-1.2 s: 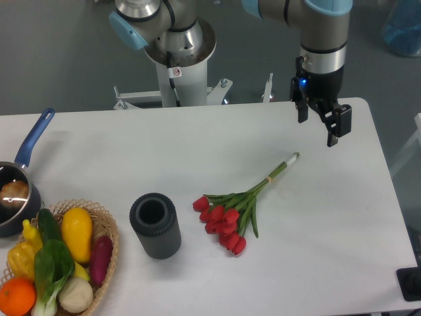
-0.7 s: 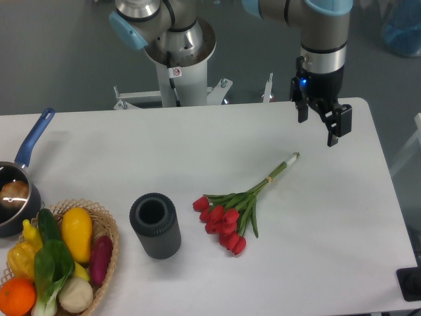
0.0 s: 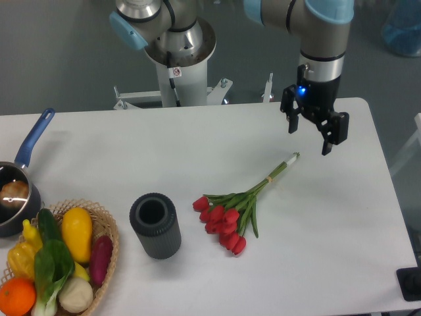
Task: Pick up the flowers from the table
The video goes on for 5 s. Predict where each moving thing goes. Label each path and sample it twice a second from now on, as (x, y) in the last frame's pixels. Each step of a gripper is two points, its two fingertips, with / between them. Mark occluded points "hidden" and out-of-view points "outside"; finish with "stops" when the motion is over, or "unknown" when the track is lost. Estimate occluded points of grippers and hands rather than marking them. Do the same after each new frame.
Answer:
gripper: (325, 153)/(293, 133) (316, 165)/(285, 144) (293, 186)/(265, 163) (280, 192)/(254, 170) (274, 197)/(248, 175) (275, 199)/(249, 176) (273, 200)/(248, 178) (268, 199)/(248, 183) (267, 196)/(252, 183) (265, 195)/(254, 185) (263, 194)/(255, 187)

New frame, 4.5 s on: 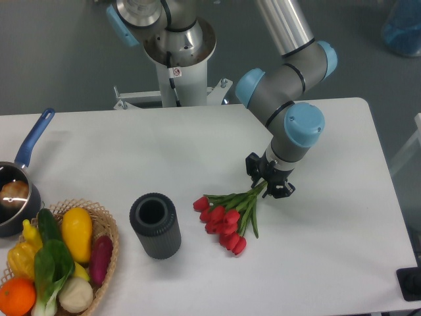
red tulip bouquet: (237, 207) (239, 208) (241, 210) (244, 212) (245, 213) (244, 214) (243, 218) (240, 220) (236, 217) (231, 210) (232, 207)
gripper: (265, 195)/(254, 185) (263, 194)/(255, 187) (264, 193)/(257, 187) (270, 192)/(262, 186) (267, 194)/(261, 189) (268, 194)/(262, 189) (266, 198)/(259, 193) (272, 204)/(264, 198) (265, 200)/(256, 194) (259, 196)/(251, 190) (262, 194)/(253, 188)

